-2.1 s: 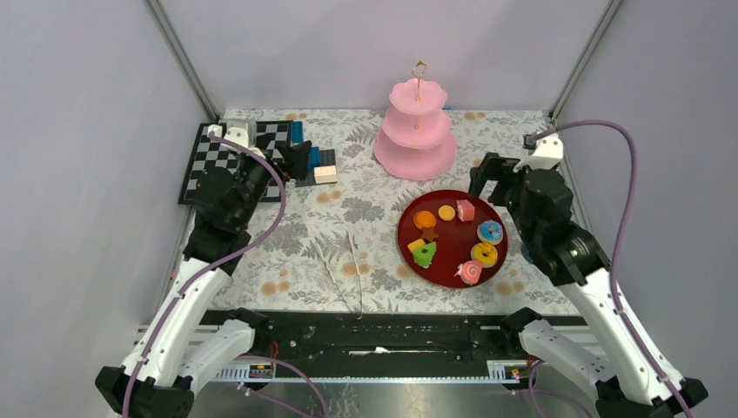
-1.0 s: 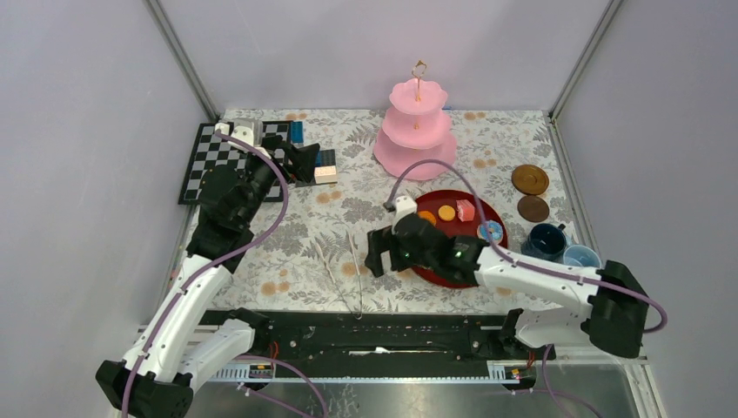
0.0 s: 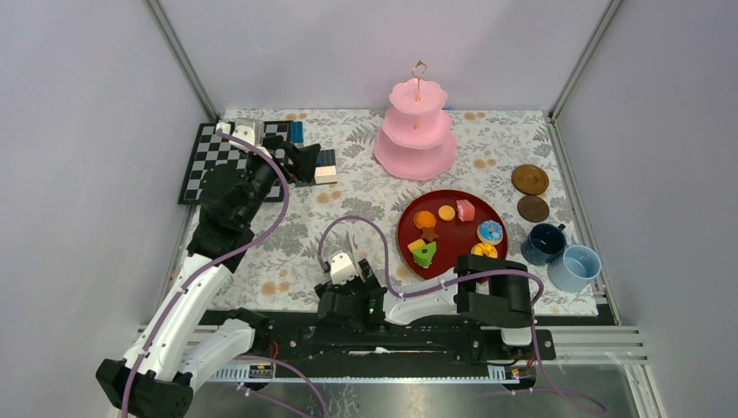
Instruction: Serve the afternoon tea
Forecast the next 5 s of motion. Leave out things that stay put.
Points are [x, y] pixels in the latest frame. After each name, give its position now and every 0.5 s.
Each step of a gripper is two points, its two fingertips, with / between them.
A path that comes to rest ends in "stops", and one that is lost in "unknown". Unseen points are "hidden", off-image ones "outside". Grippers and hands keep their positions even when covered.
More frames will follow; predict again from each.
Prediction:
metal serving tongs: [345, 274] [347, 272] [357, 262] [356, 245] [366, 248] [373, 227] [427, 231] [443, 256] [445, 258] [445, 264] [443, 265]
robot's left gripper: [284, 136]/[318, 143] [285, 136]/[320, 143] [286, 136]/[320, 143] [287, 137]/[321, 143] [287, 137]/[321, 143] [287, 137]/[321, 143] [290, 138]/[323, 144] [294, 139]/[327, 146] stops
robot's right gripper: [335, 293]/[362, 277] [347, 267]/[366, 255] [347, 263]/[371, 244] [346, 255]/[368, 241] [356, 254]/[373, 243] [363, 236]/[381, 227] [423, 234]/[441, 231] [439, 264]/[457, 264] [440, 262]/[456, 268] [439, 267]/[453, 277] [436, 269]/[449, 280]

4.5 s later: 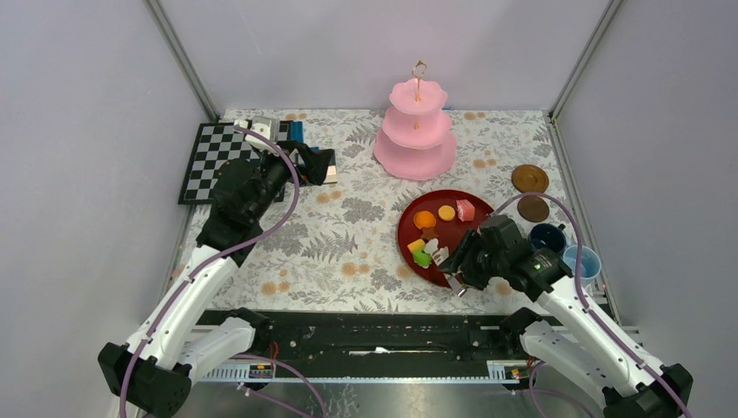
metal serving tongs: [445, 264] [442, 265] [441, 265] [446, 260] [459, 251] [475, 242] [481, 228] [478, 227] [475, 226] [474, 223] [468, 195]
pink cake slice: [465, 210] [465, 210] [465, 210] [465, 210] [465, 210] [465, 210] [465, 210] [465, 210] [466, 209] [465, 205] [460, 176]
robot's right gripper: [439, 268]/[453, 277] [436, 268]/[449, 279] [433, 266]/[444, 276] [437, 262]/[448, 270] [446, 260]/[458, 265] [467, 246]/[481, 249] [477, 225]/[492, 229] [471, 228]/[490, 232] [465, 230]/[485, 234] [467, 232]/[482, 235] [464, 193]/[476, 199]

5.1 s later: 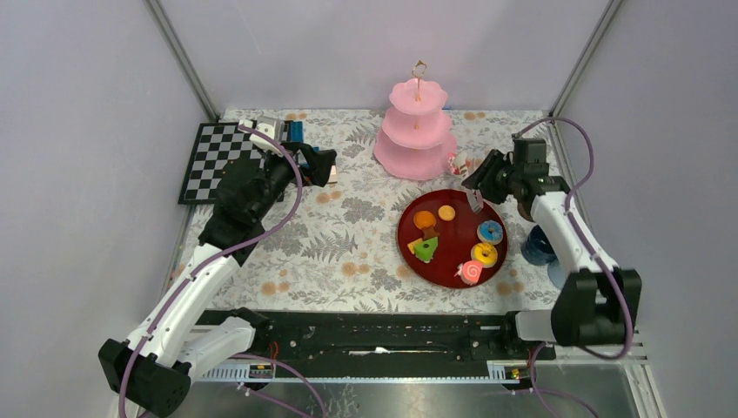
metal serving tongs: [467, 181] [459, 163] [453, 150] [448, 146] [446, 149] [450, 151] [454, 153] [457, 194] [451, 234] [447, 259] [446, 264]
pink cake slice: [457, 165] [449, 151] [444, 142] hidden hidden hidden hidden hidden hidden hidden hidden
robot's right gripper: [464, 184]/[474, 191] [459, 160]/[464, 169] [453, 147]/[456, 157] [443, 146]/[447, 156] [442, 147]/[448, 159] [445, 151]/[451, 163] [455, 154]/[460, 167] [466, 186]/[475, 196] [450, 243]/[462, 253] [444, 260]/[456, 273] [442, 267]/[453, 282]

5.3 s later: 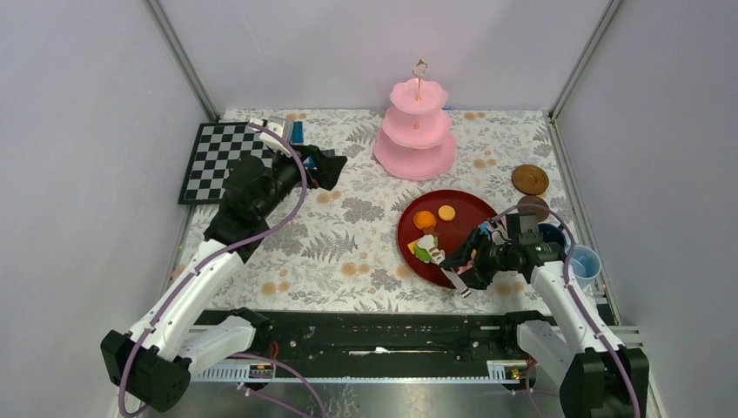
metal serving tongs: [444, 264] [443, 263] [447, 248] [455, 223] [430, 191] [407, 176] [389, 171] stops
green cake slice: [423, 252] [422, 249] [430, 231] [444, 203] hidden [406, 159] [390, 155] [401, 151] stops
robot's left gripper: [315, 147]/[346, 156] [315, 147]/[346, 156] [316, 148]/[346, 156] [317, 148]/[347, 156] [296, 141]/[329, 146] [247, 139]/[283, 130] [249, 142]/[285, 133] [252, 142]/[287, 133] stops
robot's right gripper: [440, 265]/[450, 280] [439, 264]/[447, 276] [445, 259]/[454, 269] [456, 228]/[470, 232] [437, 203]/[452, 198] [410, 192]/[420, 183] [397, 184]/[403, 174] [405, 176]/[411, 167] [404, 176]/[411, 166] [403, 177]/[411, 166] [398, 179]/[407, 168]

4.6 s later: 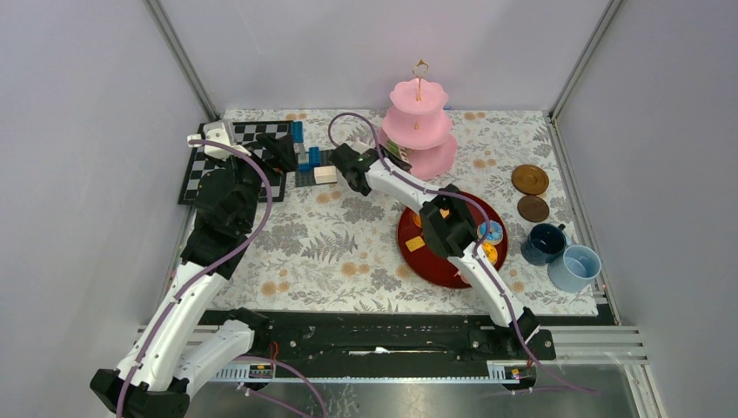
metal serving tongs: [393, 166] [392, 169] [390, 170] [389, 172] [394, 178] [414, 203] [448, 246] [477, 284] [476, 296] [473, 294] [466, 283]
pink swirl roll cake: [469, 271] [469, 271] [469, 271] [469, 271] [469, 271] [469, 271] [469, 271] [469, 271] [468, 271] [466, 270] [458, 259]
robot's left gripper: [254, 142]/[290, 134] [257, 142]/[292, 134] [259, 142]/[294, 135] [260, 142]/[295, 135] [262, 143]/[297, 136] [263, 143]/[298, 136] [270, 144]/[304, 138] stops
robot's right gripper: [402, 177]/[410, 166] [398, 180]/[406, 168] [397, 184]/[406, 173] [389, 184]/[400, 172] [383, 189]/[395, 177] [417, 216]/[434, 207] [459, 267]/[478, 268] [471, 290]/[491, 294] [469, 299]/[490, 306] [465, 297]/[484, 303] [460, 288]/[476, 293]

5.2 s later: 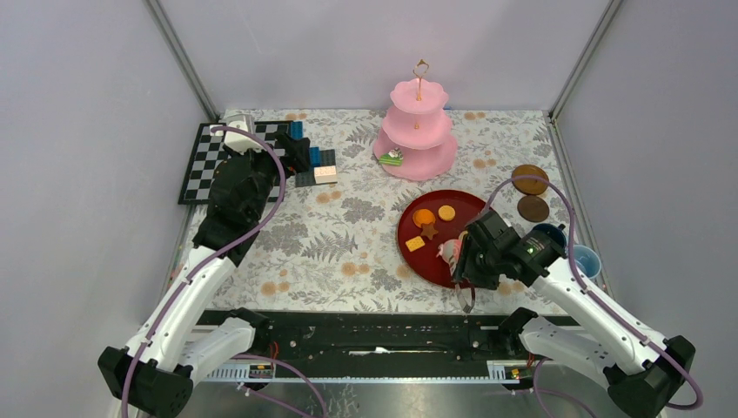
metal serving tongs: [460, 275] [453, 269] [451, 263] [454, 260] [460, 273] [464, 271] [458, 266] [460, 276] [467, 274] [471, 262] [469, 260]
pink swirl roll cake: [451, 251] [441, 244] [437, 242] [437, 243] [445, 244] [436, 244] [436, 244] [441, 243] [451, 242] stops
robot's right gripper: [453, 278]/[469, 283] [442, 269]/[457, 273] [446, 264]/[462, 267] [444, 261]/[458, 263] [452, 278]/[465, 281] [461, 275]/[474, 278] [448, 272]/[461, 272] [451, 283]/[464, 283] [460, 279]/[473, 281] [464, 261]/[483, 264] [459, 267]/[480, 268]

